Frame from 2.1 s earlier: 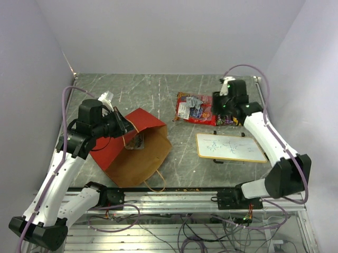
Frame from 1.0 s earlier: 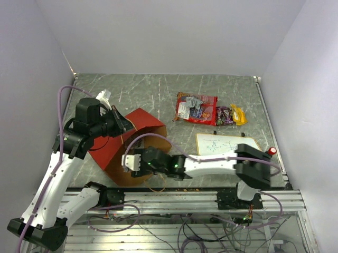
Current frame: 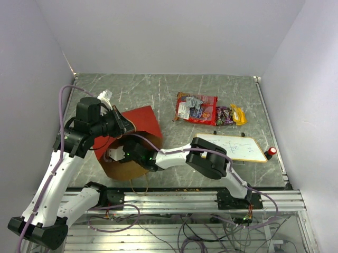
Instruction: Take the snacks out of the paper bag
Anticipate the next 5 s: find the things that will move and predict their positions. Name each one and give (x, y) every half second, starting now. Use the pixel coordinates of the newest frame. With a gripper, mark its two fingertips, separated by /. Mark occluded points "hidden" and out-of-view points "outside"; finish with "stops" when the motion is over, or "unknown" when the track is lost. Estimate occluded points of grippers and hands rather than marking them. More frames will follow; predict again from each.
red paper bag: (129, 143) (134, 142) (133, 145) (133, 145) (133, 146) (133, 143) (131, 140) (129, 141) (128, 141) (132, 134) (135, 132)
light blue snack packet: hidden (148, 133) (148, 139) (147, 140) (148, 140) hidden hidden hidden hidden hidden hidden
robot's right gripper: (129, 147)/(129, 136) (135, 133)/(135, 132) (134, 141)/(134, 141) (138, 151)/(138, 149) (140, 153)/(140, 146) (142, 140)/(142, 134) (143, 130)/(143, 124) (136, 136)/(136, 129) (132, 142)/(133, 131) (138, 132)/(138, 126) (138, 116)/(138, 116)

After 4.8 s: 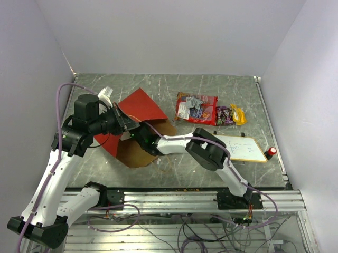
red paper bag: (136, 129) (132, 138) (129, 146) (126, 146) (124, 144) (124, 145) (123, 147) (122, 147) (121, 146) (120, 143) (121, 142)
robot's left gripper: (139, 124)/(139, 124) (138, 125)/(138, 125) (137, 121)/(137, 121) (136, 129)/(136, 129) (136, 133)/(136, 133) (135, 133)/(135, 133) (132, 131)/(132, 131) (132, 130)/(132, 130) (133, 131)/(133, 131) (134, 132)/(134, 132) (132, 134)/(132, 134)
robot's right gripper: (140, 121)/(140, 119) (138, 125)/(138, 124) (136, 144)/(136, 143) (135, 151)/(137, 141) (133, 148)/(136, 138) (135, 135)/(135, 135) (137, 140)/(137, 139) (130, 147)/(130, 140) (124, 147)/(123, 138) (124, 134)/(124, 127) (120, 124)/(120, 123)

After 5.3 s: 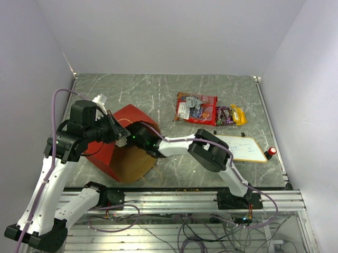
robot's left gripper: (130, 133)/(130, 133) (133, 131)/(133, 131) (135, 132)/(135, 132) (134, 133)/(134, 133) (130, 136)/(130, 136) (131, 136)/(131, 136) (132, 134)/(132, 134) (133, 136)/(133, 136) (133, 137)/(133, 137) (130, 142)/(130, 142) (129, 142)/(129, 142)
robot's right gripper: (128, 129)/(128, 129) (123, 138)/(125, 131) (121, 143)/(127, 132) (121, 148)/(125, 139) (135, 159)/(137, 154) (136, 165)/(138, 157) (128, 160)/(132, 149) (125, 167)/(131, 155) (129, 158)/(130, 157) (135, 152)/(135, 152) (132, 154)/(133, 152)

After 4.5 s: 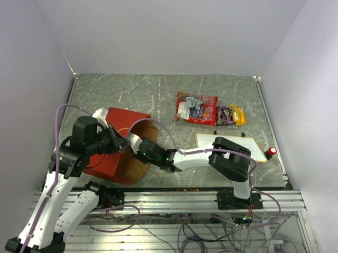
red paper bag: (121, 145) (120, 147) (119, 150) (117, 150) (119, 148) (123, 147) (129, 145) (130, 141) (127, 141) (138, 137) (127, 135)
light blue snack packet: hidden hidden hidden hidden hidden hidden hidden (129, 144) (154, 125) (189, 98) (198, 89)
robot's left gripper: (129, 142)/(129, 142) (129, 142)/(129, 142) (126, 132)/(126, 132) (128, 131)/(128, 131) (128, 133)/(128, 133) (125, 135)/(125, 135) (126, 134)/(126, 134) (128, 130)/(128, 130) (133, 117)/(133, 117) (126, 100)/(126, 100) (111, 122)/(111, 122)
robot's right gripper: (135, 152)/(136, 152) (132, 154)/(133, 152) (116, 160)/(121, 150) (109, 162)/(117, 145) (109, 151)/(114, 144) (118, 146)/(119, 145) (125, 150)/(125, 150) (130, 147)/(131, 147) (154, 130)/(155, 130) (185, 103)/(186, 102) (198, 91)/(199, 90)

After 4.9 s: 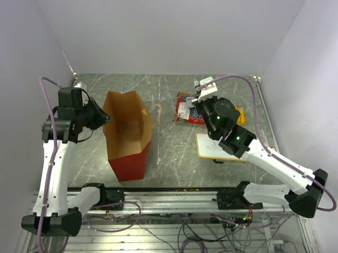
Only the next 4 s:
red paper bag: (128, 135) (124, 135) (124, 135) (125, 135) (131, 135) (138, 134) (122, 135) stops
light blue snack packet: (198, 89) hidden hidden hidden hidden (211, 101) stops
robot's left gripper: (111, 118)/(111, 118) (100, 127)/(107, 122) (90, 122)/(108, 112) (95, 117)/(112, 109) (106, 111)/(122, 107) (107, 107)/(126, 108) (93, 120)/(112, 113) (72, 95)/(94, 89) (61, 94)/(83, 88)
robot's right gripper: (198, 90)/(199, 90) (208, 94)/(208, 94) (207, 96)/(208, 96) (200, 101)/(205, 100) (196, 98)/(214, 99) (219, 103)/(236, 110) (217, 109)/(236, 113) (229, 97)/(249, 99) (239, 86)/(261, 89)

